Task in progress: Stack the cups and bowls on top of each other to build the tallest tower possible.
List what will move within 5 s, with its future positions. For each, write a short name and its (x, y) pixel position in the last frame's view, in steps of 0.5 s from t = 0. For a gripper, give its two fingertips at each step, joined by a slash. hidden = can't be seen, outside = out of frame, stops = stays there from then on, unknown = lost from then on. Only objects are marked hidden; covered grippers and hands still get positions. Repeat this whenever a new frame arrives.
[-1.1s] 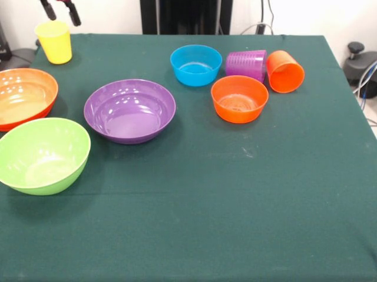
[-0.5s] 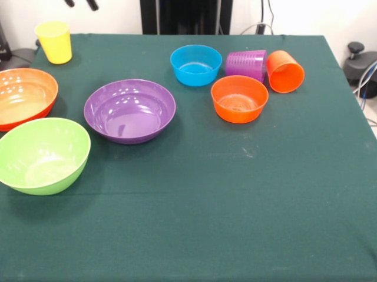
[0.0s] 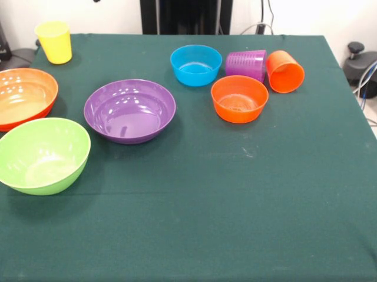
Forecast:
yellow cup: (55, 42) (55, 42) (55, 42) (55, 42) (55, 42) (55, 42) (53, 43) (45, 53) (44, 62) (48, 63) (50, 64)
large orange bowl: (13, 99) (13, 99) (13, 99) (13, 99) (13, 99) (13, 99) (13, 99) (13, 99) (9, 101) (2, 104) (2, 104)
robot gripper: (73, 0)/(97, 1) outside (55, 1)/(79, 8) (54, 8)/(77, 15) (61, 16)/(82, 24) (62, 22)/(83, 30) (54, 37)/(76, 45) (40, 58)/(62, 67) (30, 72)/(54, 82) (25, 81)/(49, 91) (25, 82)/(49, 92)

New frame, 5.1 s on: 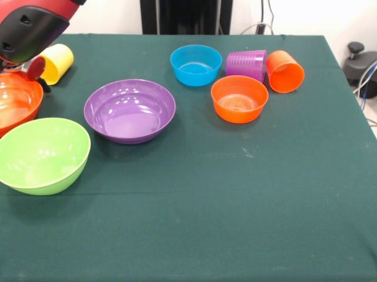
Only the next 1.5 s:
robot gripper: (25, 82)/(49, 92) (19, 65)/(42, 75) (17, 32)/(38, 42) (19, 7)/(39, 17)

